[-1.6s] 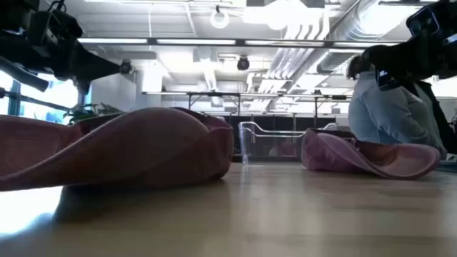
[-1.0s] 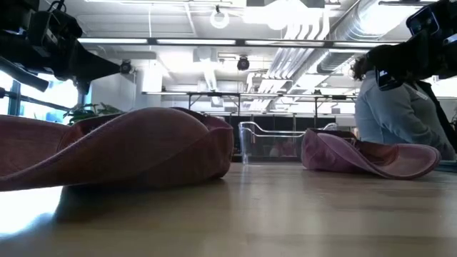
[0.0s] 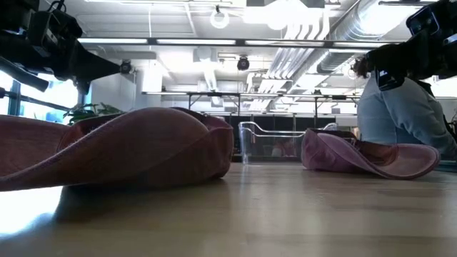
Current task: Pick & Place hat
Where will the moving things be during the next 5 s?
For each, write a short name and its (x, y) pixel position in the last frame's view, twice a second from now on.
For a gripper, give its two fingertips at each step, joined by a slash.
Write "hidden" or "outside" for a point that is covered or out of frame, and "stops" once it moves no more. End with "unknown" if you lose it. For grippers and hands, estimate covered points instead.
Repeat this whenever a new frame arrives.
pink baseball cap: (118, 150) (118, 150) (118, 150) (118, 150) (118, 150) (118, 150) (115, 151) (158, 110) (212, 59) (268, 18) (307, 21)
robot's left gripper: (120, 70)/(120, 70) (124, 58)/(124, 58) (127, 51)/(127, 51) (154, 25)/(154, 25) (147, 47)/(146, 45) (158, 73)/(191, 29) (147, 150)/(216, 123) (92, 167)/(121, 169) (125, 70)/(125, 70) outside outside

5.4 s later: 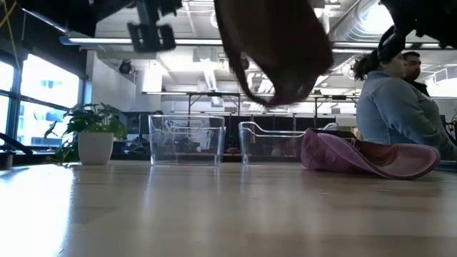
pink baseball cap: (271, 34) (259, 38) (246, 41) (241, 41) (239, 41) (236, 41) (226, 43) (214, 46) (223, 67) (237, 111) (266, 137)
robot's left gripper: outside outside outside outside outside outside outside (144, 8)/(144, 8) (165, 62)/(154, 57) (132, 81)/(121, 84) (122, 70)/(108, 62)
robot's right gripper: outside outside outside outside/(288, 19) (263, 40)/(274, 54) (251, 46)/(256, 57) (236, 43)/(237, 45) outside/(280, 0) outside (232, 33)/(232, 33) (256, 113)/(256, 114)

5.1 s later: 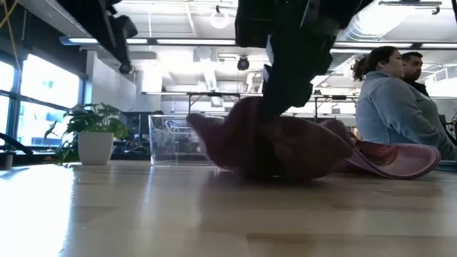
pink baseball cap: (271, 143) (271, 153) (278, 161) (292, 158) (289, 160) (291, 154) (264, 147) (248, 148) (237, 152) (228, 157) (228, 157)
robot's left gripper: (128, 64)/(115, 50) (157, 64)/(159, 37) (161, 131)/(190, 107) (225, 133)/(254, 106) (212, 141)/(214, 139) (230, 118)/(230, 118) (215, 88)/(215, 87) (189, 97)/(189, 97) (177, 91)/(187, 84) (169, 15)/outside (168, 70)/(132, 39)
robot's right gripper: (262, 116)/(261, 120) (293, 62)/(294, 84) (289, 146)/(290, 147) (310, 173)/(310, 173) (306, 166)/(306, 166) (285, 104)/(285, 104) (277, 172)/(277, 172) (260, 119)/(260, 119) (258, 164)/(258, 164) (273, 105)/(273, 112) (303, 75)/(297, 92)

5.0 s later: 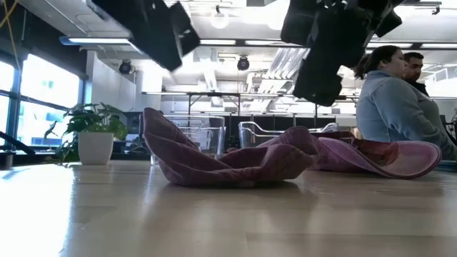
pink baseball cap: (228, 157) (228, 157) (224, 157) (224, 157) (226, 156) (234, 143) (242, 119) (221, 101) (231, 80) (242, 73) (262, 54)
robot's left gripper: (169, 66)/(135, 32) (197, 111)/(175, 113) (199, 144)/(184, 153) (199, 100)/(199, 100) (182, 103)/(182, 103) (207, 82)/(203, 68) (238, 77)/(253, 53) (236, 76)/(257, 60) (224, 81)/(228, 74) outside outside
robot's right gripper: (302, 76)/(296, 93) (309, 75)/(303, 92) (324, 69)/(315, 88) (335, 78)/(302, 93) (305, 165)/(274, 152) (284, 139)/(283, 138) (286, 79)/(286, 80) (255, 59)/(255, 59) (271, 21)/(271, 22) outside outside/(287, 7)

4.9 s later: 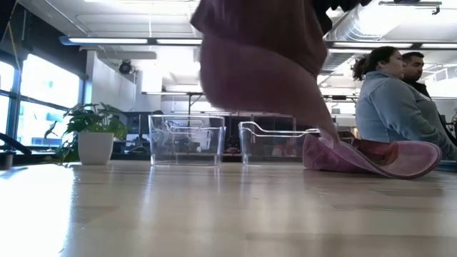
pink baseball cap: (262, 54) (258, 53) (278, 57) (295, 72) (278, 70) (288, 86) (273, 120) (282, 137) (286, 137) stops
robot's left gripper: outside outside outside (184, 77)/(180, 69) (195, 52)/(193, 47) (201, 29)/(200, 23) (208, 29)/(209, 25) (208, 31)/(210, 27) (205, 35)/(209, 29) (207, 52)/(210, 46) (213, 50)/(218, 44)
robot's right gripper: outside/(287, 10) outside outside (309, 10)/(309, 11) (272, 27)/(273, 28) (282, 52)/(282, 52) (271, 85)/(271, 85) (294, 119)/(295, 120) (299, 101)/(306, 108) (279, 78)/(279, 79) (282, 121)/(282, 121)

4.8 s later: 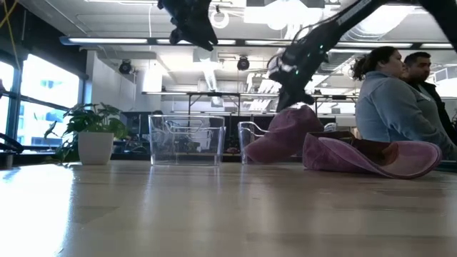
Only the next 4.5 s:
pink baseball cap: (286, 136) (286, 136) (290, 146) stops
robot's left gripper: (212, 50)/(217, 44) (212, 53)/(218, 48) (212, 53)/(217, 48) (201, 61)/(206, 57) (196, 63)/(200, 59) (192, 65)/(196, 62) (182, 66)/(185, 62) (179, 57)/(180, 52) (184, 39)/(184, 32) (186, 23)/(188, 13)
robot's right gripper: (276, 111)/(277, 111) (292, 127)/(292, 127) (300, 137)/(300, 137) (305, 109)/(305, 110) (313, 131)/(313, 131) (330, 139)/(330, 139) (327, 138)/(327, 138) (348, 49)/(348, 51) outside outside

